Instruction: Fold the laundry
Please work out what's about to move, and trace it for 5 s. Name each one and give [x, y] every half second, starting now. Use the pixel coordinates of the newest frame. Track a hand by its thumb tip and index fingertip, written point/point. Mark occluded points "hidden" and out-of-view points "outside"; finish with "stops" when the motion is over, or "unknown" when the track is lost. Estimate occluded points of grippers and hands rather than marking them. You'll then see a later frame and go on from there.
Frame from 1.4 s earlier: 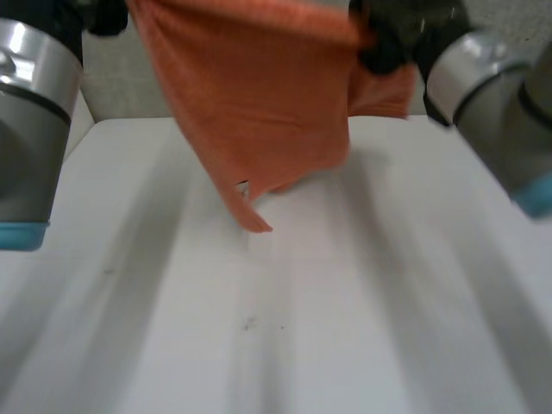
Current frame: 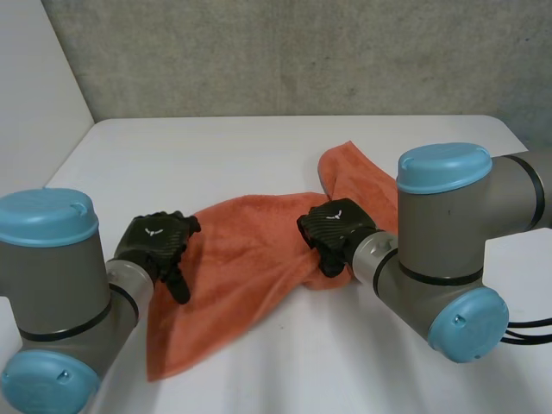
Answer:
orange towel: [272, 250] [272, 250] [272, 250] [272, 250] [274, 247] [285, 231] [288, 230] [291, 229] [293, 227] [293, 220] [298, 193]
left black-gloved robot hand: [184, 299]/[198, 226] [199, 345]/[218, 263] [204, 371]/[222, 288] [206, 368]/[219, 288] [201, 345]/[207, 276] [175, 278]/[179, 243] [153, 260]/[156, 231] [131, 243]/[134, 219] [114, 230]/[116, 209] [104, 232]/[107, 209] [108, 176]/[114, 151]
right black-gloved robot hand: [327, 269]/[308, 241] [326, 262]/[309, 237] [326, 263]/[309, 237] [324, 267]/[307, 241] [324, 269]/[307, 240] [325, 269]/[307, 234] [365, 267]/[349, 236] [404, 264]/[391, 237] [436, 256]/[426, 234] [493, 218]/[477, 196] [509, 150]/[495, 128]

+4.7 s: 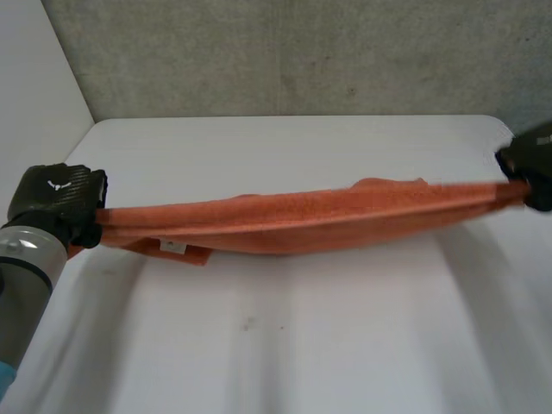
orange towel: [293, 217] [302, 177] [293, 78] [297, 225] [306, 249] [306, 239] [306, 228] stops
left black-gloved robot hand: [97, 233]/[101, 208] [116, 138]/[123, 114] [111, 112]/[116, 87] [136, 262]/[145, 237] [125, 285]/[140, 256] [131, 263]/[149, 223] [136, 242]/[158, 189] [141, 237]/[162, 178] [147, 236]/[166, 174] [158, 235]/[176, 174] [169, 234]/[186, 175]
right black-gloved robot hand: [530, 200]/[511, 177] [496, 116]/[485, 95] [483, 86]/[474, 57] [478, 262]/[455, 236] [520, 287]/[490, 257] [494, 267]/[470, 221] [468, 246]/[450, 185] [465, 251]/[449, 188] [469, 261]/[452, 198] [470, 265]/[452, 202] [471, 269]/[453, 206]

